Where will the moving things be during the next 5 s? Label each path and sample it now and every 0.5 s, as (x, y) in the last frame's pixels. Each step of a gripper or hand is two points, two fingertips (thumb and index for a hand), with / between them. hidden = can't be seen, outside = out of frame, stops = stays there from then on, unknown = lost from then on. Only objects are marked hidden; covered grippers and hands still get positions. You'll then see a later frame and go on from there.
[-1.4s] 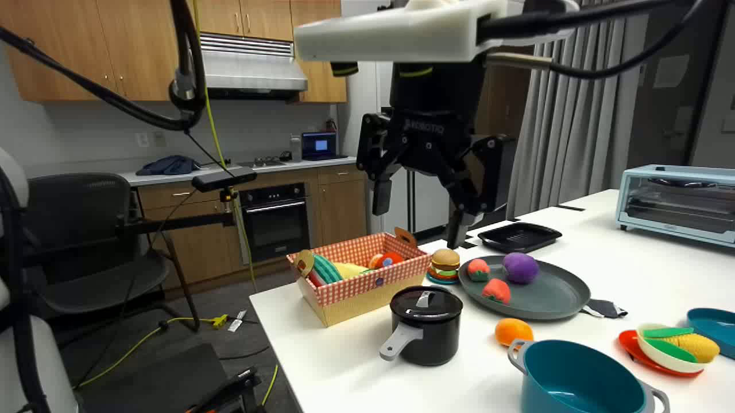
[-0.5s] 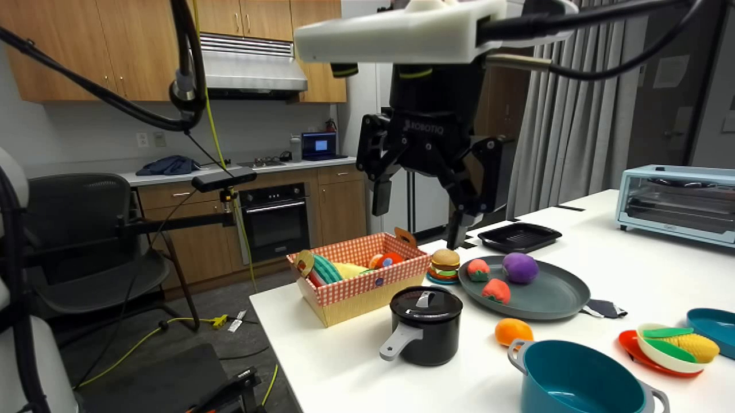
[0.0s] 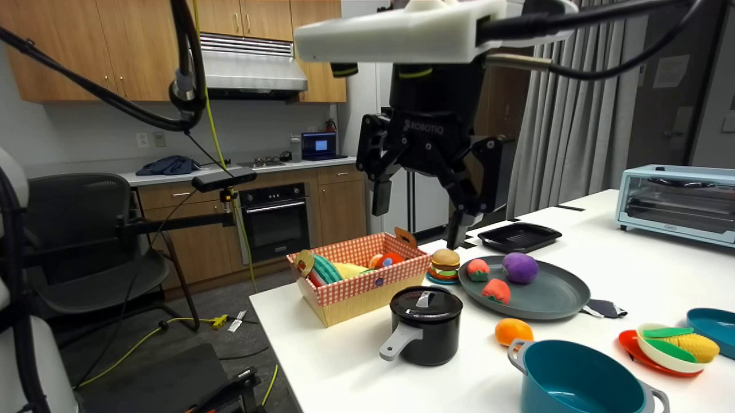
red checkered basket: (359, 279) (359, 279) (359, 279) (359, 279) (359, 279) (359, 279) (359, 279) (359, 279) (360, 279) (365, 279) (375, 278)
small plush orange: (378, 263) (378, 263) (378, 263) (378, 263) (378, 263) (378, 263) (378, 263) (378, 263) (379, 263) (385, 264) (395, 263)
gripper: (453, 246)/(383, 217) (453, 246)/(383, 217) (447, 258)/(380, 228) (427, 270)/(365, 248) (423, 263)/(367, 249) (432, 262)/(382, 253) (412, 256)/(368, 251) (395, 254)/(354, 251) (411, 262)/(370, 261) (414, 261)/(375, 261) (425, 265)/(386, 266)

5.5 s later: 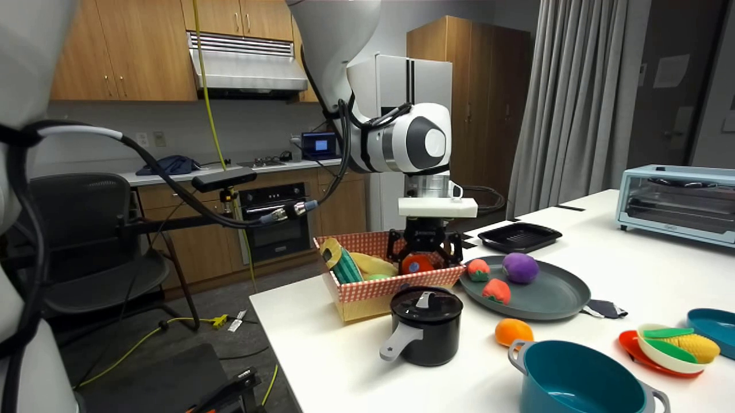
red plush tomato: (418, 266) (421, 268) (407, 256) (384, 237) (417, 199) (477, 171) (517, 173) (536, 183) (534, 227) (540, 269) (534, 278)
green plush pear: (379, 285) (385, 288) (383, 282) (376, 272) (414, 237) (474, 211) (513, 213) (527, 225) (501, 269) (495, 275) (495, 275)
human hand: outside outside outside outside outside (26, 124)/(29, 150) (42, 134)/(37, 163) (55, 141)/(42, 174) (51, 144)/(38, 178) outside outside
gripper: (443, 281)/(403, 279) (438, 284)/(416, 284) (411, 288)/(401, 288) (377, 259)/(377, 259) (416, 215)/(416, 215) (481, 185)/(481, 185) (527, 189)/(527, 189) (544, 200)/(535, 202) (561, 199)/(521, 207) (566, 197)/(515, 207) (555, 199)/(504, 207)

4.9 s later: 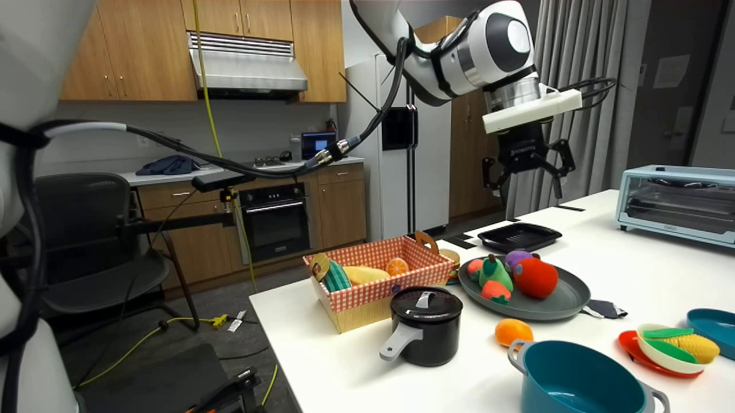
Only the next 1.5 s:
gripper: (559, 198)/(509, 207) (535, 203)/(484, 208) (500, 209)/(450, 210) (460, 238)/(411, 233)

